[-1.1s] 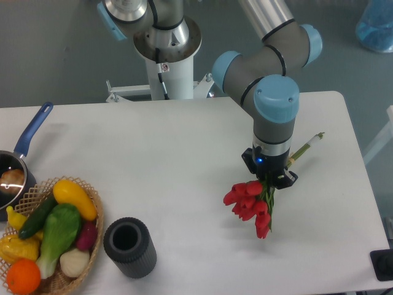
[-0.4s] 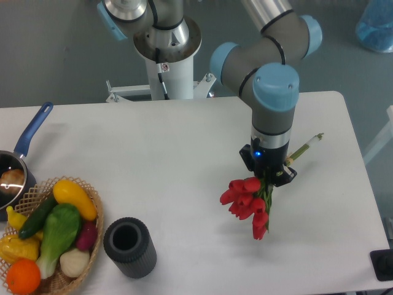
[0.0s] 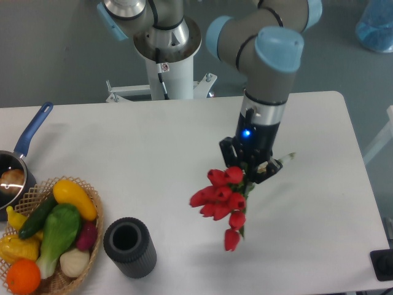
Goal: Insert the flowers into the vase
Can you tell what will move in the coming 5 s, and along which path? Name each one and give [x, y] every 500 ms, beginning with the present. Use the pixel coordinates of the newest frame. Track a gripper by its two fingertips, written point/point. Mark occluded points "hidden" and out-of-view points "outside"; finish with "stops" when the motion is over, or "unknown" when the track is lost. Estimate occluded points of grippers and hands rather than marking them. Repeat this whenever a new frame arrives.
red tulip bouquet: [232, 197] [173, 191] [133, 161] [127, 146] [133, 164] [133, 184] [127, 197] [123, 209] [121, 220] [121, 231] [122, 242]
gripper: [245, 188]/[245, 188] [183, 187]/[183, 187] [142, 170]/[141, 168] [131, 160]/[130, 158] [134, 178]/[132, 175] [134, 197]/[132, 194] [129, 205]/[128, 202] [124, 216]/[122, 213] [125, 227]/[124, 225] [128, 238]/[126, 235] [127, 241]/[124, 236]

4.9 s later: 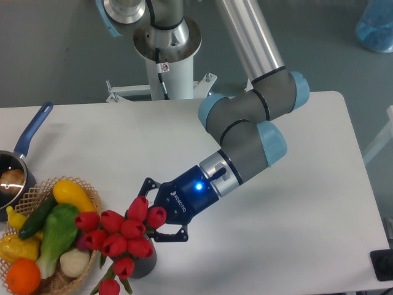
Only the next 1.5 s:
gripper: [127, 240]/[124, 236] [132, 246]/[126, 239] [154, 254]/[128, 217] [190, 234]/[162, 201]

